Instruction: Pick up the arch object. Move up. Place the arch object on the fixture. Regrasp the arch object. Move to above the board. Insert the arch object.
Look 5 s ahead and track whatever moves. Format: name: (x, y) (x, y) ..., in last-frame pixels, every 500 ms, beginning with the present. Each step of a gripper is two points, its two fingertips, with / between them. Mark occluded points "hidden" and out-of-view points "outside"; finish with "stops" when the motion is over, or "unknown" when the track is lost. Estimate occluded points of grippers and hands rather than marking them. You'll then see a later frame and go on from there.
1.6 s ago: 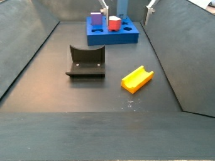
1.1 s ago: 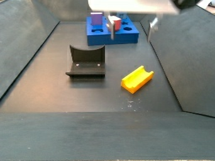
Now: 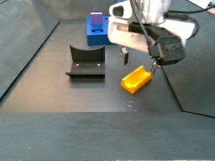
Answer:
yellow arch block: (137, 80) (137, 80) (137, 80) (137, 79) (134, 77) (133, 74) (134, 65) (135, 52) (137, 38) (132, 25) (117, 20)
gripper: (126, 65)/(150, 73) (127, 67)/(150, 77) (124, 76)/(146, 87) (128, 81)/(138, 86) (125, 79)/(134, 84) (123, 77)/(132, 82) (124, 68)/(134, 73) (124, 56)/(136, 61) (126, 42)/(139, 47) (125, 27)/(139, 31) (109, 25)/(123, 27)

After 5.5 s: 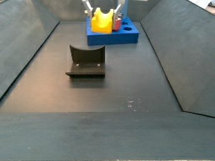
yellow arch block: (102, 21) (97, 16) (92, 18) (86, 19) (87, 38) (87, 54) (87, 57) stops
gripper: (96, 25)/(110, 27) (90, 22)/(104, 23) (84, 21)/(98, 20) (79, 24)/(93, 23) (82, 46)/(94, 45) (81, 61)/(92, 61) (73, 60)/(98, 59) (70, 44)/(97, 43) (68, 30)/(96, 27) (71, 6)/(98, 3) (71, 7)/(98, 3)

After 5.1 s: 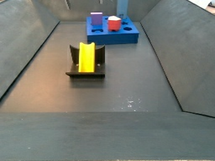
yellow arch block: (87, 57) (87, 57) (87, 57) (87, 57) (87, 57) (87, 57) (87, 57) (86, 56) (81, 46) (72, 25) (67, 7)
gripper: (71, 7)/(98, 3) (70, 8)/(99, 4) (70, 6)/(99, 3) (70, 4)/(100, 3) (70, 7)/(101, 5) (75, 30)/(102, 28) (76, 46)/(101, 44) (81, 54)/(96, 53) (76, 41)/(88, 41) (68, 20)/(81, 20) outside

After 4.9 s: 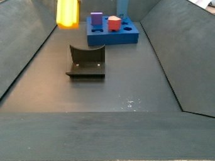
yellow arch block: (68, 8) (63, 1) hidden hidden hidden hidden hidden (100, 2) (94, 8) (94, 17) (94, 18)
gripper: (63, 1)/(77, 1) outside outside outside outside outside outside outside (88, 5)/(97, 5) (89, 14)/(97, 14) (91, 15)/(100, 15)

